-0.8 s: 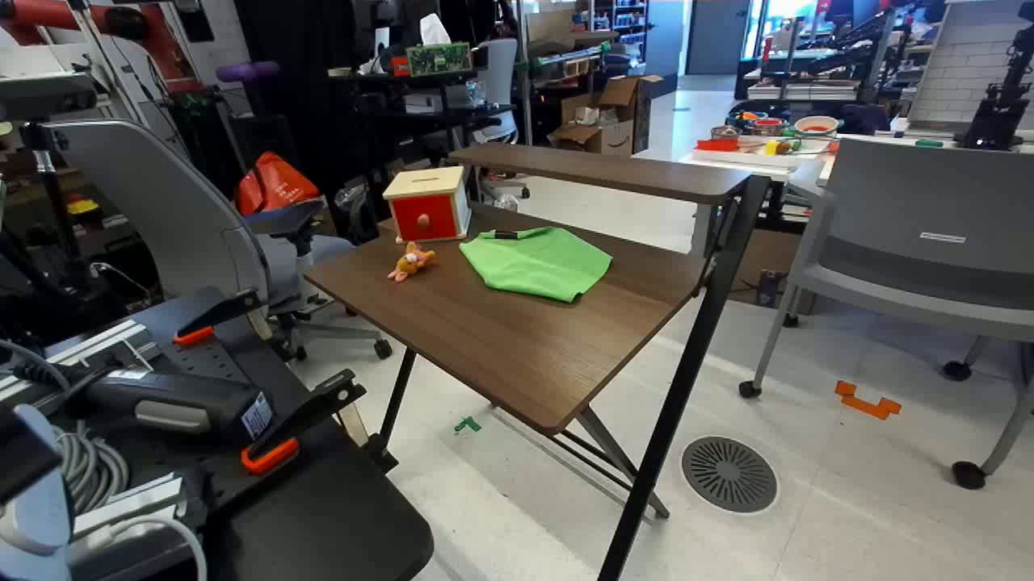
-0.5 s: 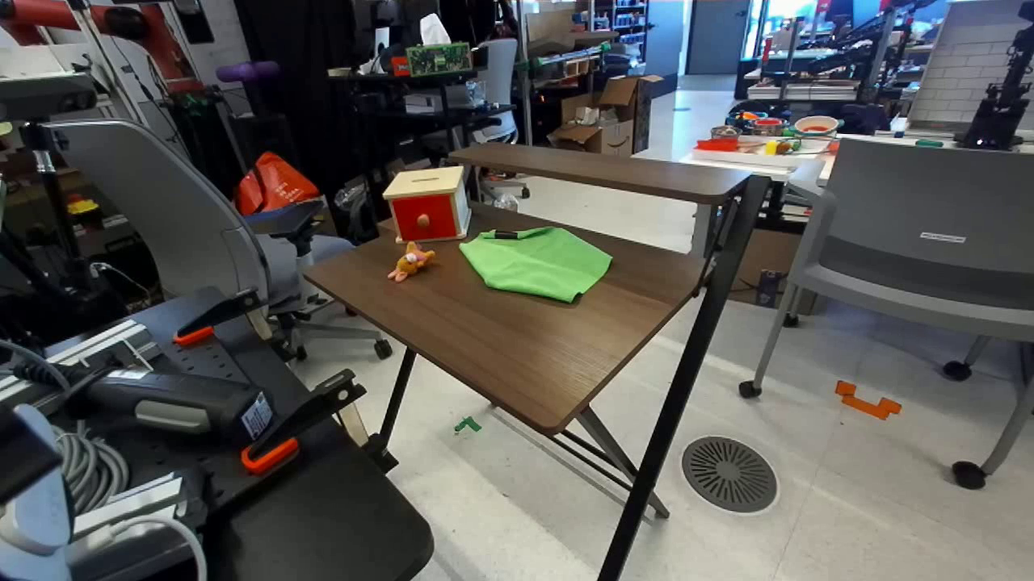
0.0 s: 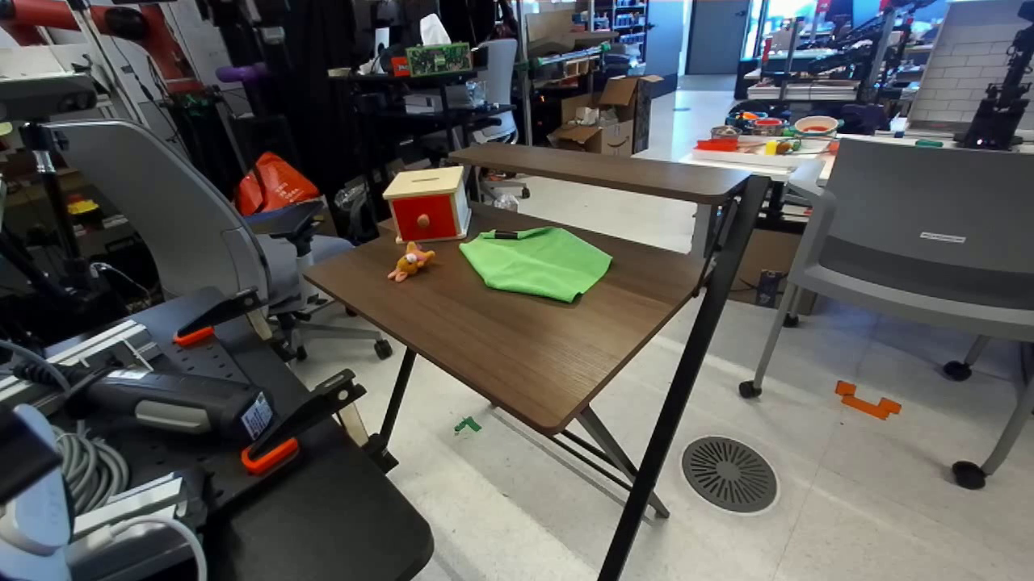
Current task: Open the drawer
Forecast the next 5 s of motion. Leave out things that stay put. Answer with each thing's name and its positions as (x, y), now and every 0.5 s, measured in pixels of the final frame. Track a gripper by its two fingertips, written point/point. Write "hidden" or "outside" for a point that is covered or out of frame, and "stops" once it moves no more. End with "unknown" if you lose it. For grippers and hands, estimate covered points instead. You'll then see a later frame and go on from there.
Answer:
gripper: (278, 68)/(245, 64) (399, 117)/(348, 121) (406, 128)/(355, 132) (408, 180)/(359, 180) (425, 237)/(380, 234) (437, 232)/(394, 232) (440, 220)/(398, 221) (441, 225)/(407, 226) (433, 228)/(421, 229) stops

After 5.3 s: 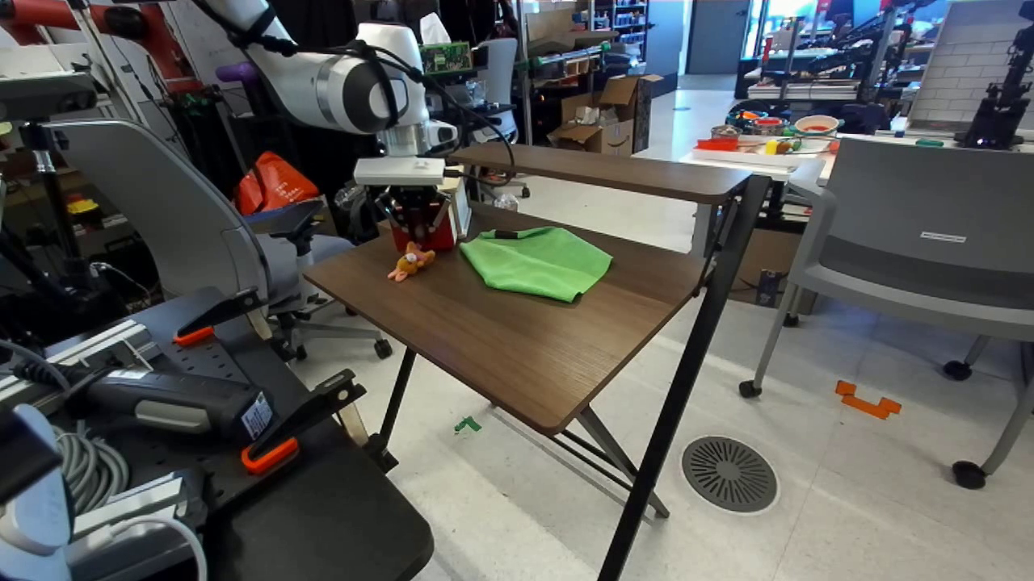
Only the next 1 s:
gripper: (429, 242)/(417, 242) (429, 247)/(415, 247) (450, 246)/(411, 245)

